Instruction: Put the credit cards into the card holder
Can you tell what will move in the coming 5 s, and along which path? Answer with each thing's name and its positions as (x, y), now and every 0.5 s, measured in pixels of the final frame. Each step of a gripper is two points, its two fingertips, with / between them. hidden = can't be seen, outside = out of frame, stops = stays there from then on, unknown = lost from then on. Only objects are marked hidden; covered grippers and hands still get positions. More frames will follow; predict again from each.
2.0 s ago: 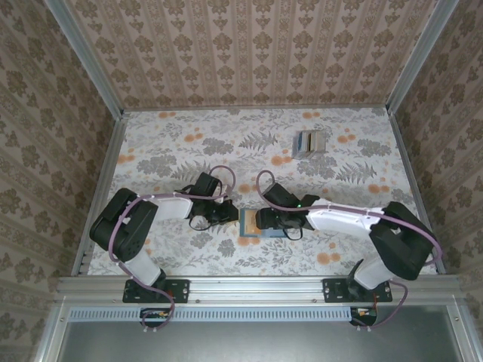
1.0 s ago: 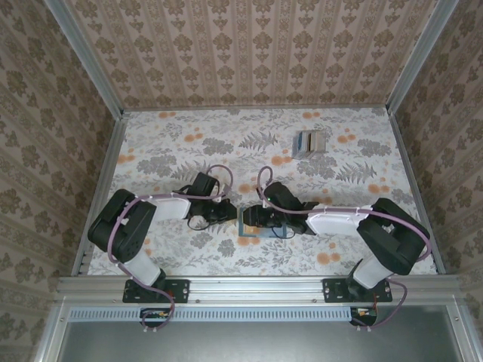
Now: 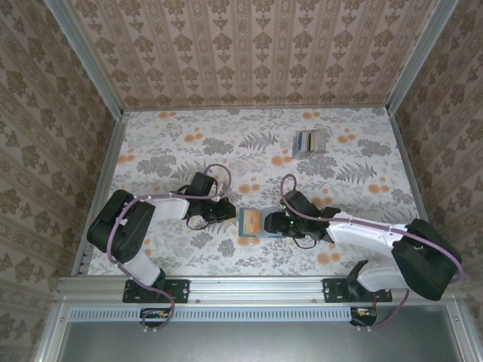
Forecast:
clear card tray: (309, 144) (309, 144) (309, 144) (309, 144) (309, 144) (303, 144) (300, 144) stops
orange credit card with black stripe: hidden hidden hidden hidden hidden hidden hidden (304, 141) (306, 140) (317, 150) (300, 177)
robot's left gripper: (234, 216)/(236, 215) (223, 209)/(230, 206) (208, 193)/(216, 189) (211, 187)/(220, 184) (207, 187)/(217, 184) (205, 192)/(215, 190) (205, 195)/(215, 192) (209, 198)/(219, 195) (215, 198)/(225, 196) (220, 202)/(230, 200) (231, 221)/(239, 221)
robot's right gripper: (267, 225)/(282, 228) (242, 214)/(253, 215) (274, 152)/(292, 155) (310, 137)/(327, 143) (303, 139)/(320, 143) (296, 137)/(307, 141) (298, 139)/(305, 143) (300, 136)/(304, 138) (306, 138)/(307, 139) (319, 146)/(319, 146) (277, 211)/(278, 211)

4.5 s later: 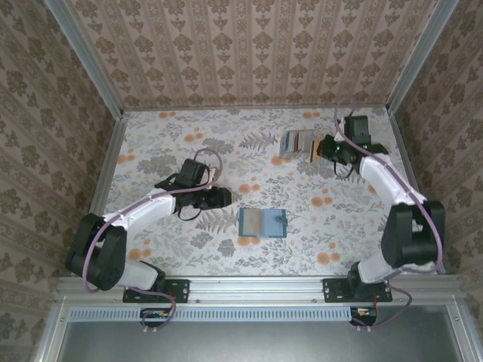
orange credit card with black stripe: (317, 150) (300, 177) (283, 205) (269, 224) (263, 223) (257, 221) (254, 220) (256, 222) (256, 222) (254, 221) (252, 220)
robot's left gripper: (220, 202)/(230, 201) (231, 222)/(239, 222) (236, 221)/(241, 221) (239, 223)/(244, 223) (240, 223)/(244, 223) (241, 223)/(244, 223) (241, 223)/(244, 223) (240, 219)/(244, 219) stops
robot's right gripper: (319, 148)/(319, 149) (277, 213)/(277, 213) (274, 221)/(274, 221) (277, 222)/(277, 222) (273, 220)/(273, 220) (267, 219)/(267, 219) (257, 219)/(260, 221) (265, 221)/(278, 223) (269, 226)/(283, 228) (260, 224)/(268, 225) (266, 208)/(269, 208)

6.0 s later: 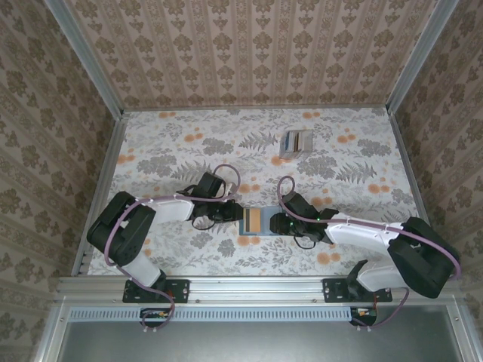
robot's left gripper: (240, 217)/(243, 216) (240, 217)/(243, 216) (239, 217)/(243, 217) (239, 218)/(243, 217) (239, 218)/(243, 217) (239, 218)/(243, 217) (239, 218)/(243, 217) (239, 218)/(243, 217) (238, 216)/(242, 215) (248, 214)/(255, 213) (258, 208)/(266, 207)
robot's right gripper: (273, 224)/(281, 225) (271, 224)/(280, 225) (270, 223)/(280, 224) (272, 223)/(282, 224) (271, 224)/(279, 224) (269, 222)/(275, 222) (262, 219)/(269, 220) (256, 216)/(260, 216) (256, 217)/(259, 218) (267, 218)/(269, 219) (263, 221)/(268, 222)

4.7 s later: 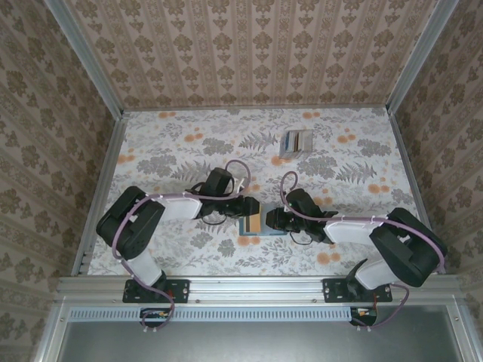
robot's right gripper: (266, 219)/(268, 220) (264, 220)/(273, 222) (278, 217)/(286, 218) (275, 224)/(282, 225) (273, 222)/(281, 223) (272, 221)/(279, 222) (273, 221)/(282, 221) (273, 222)/(281, 222) (271, 222)/(279, 222) (270, 222)/(278, 222) (268, 220)/(271, 220)

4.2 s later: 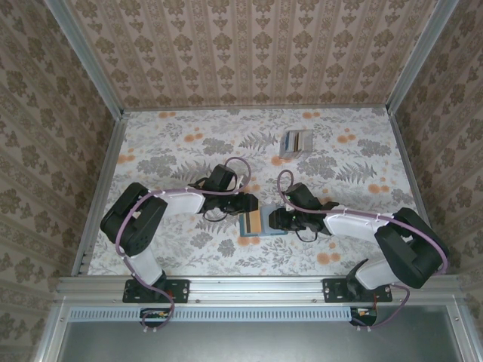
clear card tray: (297, 144) (297, 144) (297, 144) (297, 144) (297, 144) (297, 144) (297, 144) (296, 144) (292, 144) (288, 144) (283, 144)
robot's left gripper: (250, 209)/(258, 208) (250, 209)/(258, 207) (247, 210)/(255, 208) (239, 207)/(247, 205) (228, 206)/(235, 202) (214, 204)/(223, 200) (208, 198)/(217, 195) (207, 198)/(216, 196) stops
robot's right gripper: (270, 222)/(279, 222) (269, 221)/(277, 222) (266, 221)/(268, 221) (254, 217)/(262, 218) (247, 218)/(254, 220) (269, 158)/(281, 161) (291, 140)/(307, 143) (292, 136)/(307, 140) (287, 137)/(300, 141) (286, 135)/(293, 138) (291, 138)/(292, 138)

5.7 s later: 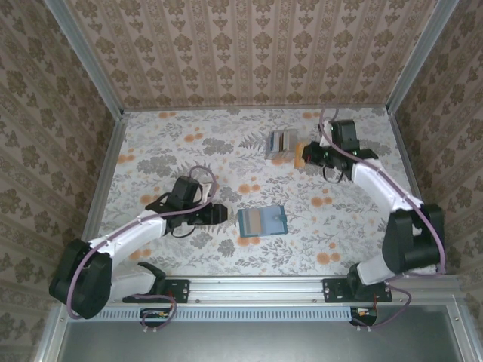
orange credit card: (300, 155) (268, 217) (267, 222) (267, 221) (267, 220) (264, 221) (261, 220) (253, 222) (252, 222) (252, 222) (248, 221)
robot's left gripper: (218, 215)/(227, 215) (234, 222)/(243, 222) (237, 223)/(245, 224) (236, 224)/(243, 223) stops
robot's right gripper: (303, 153)/(303, 153) (272, 213)/(272, 213) (271, 218)/(272, 218) (271, 216)/(271, 216) (272, 217)/(272, 217) (267, 218)/(267, 218) (265, 215)/(266, 215) (257, 220)/(257, 220) (254, 219)/(257, 221) (272, 216)/(285, 219) (272, 223)/(280, 225)

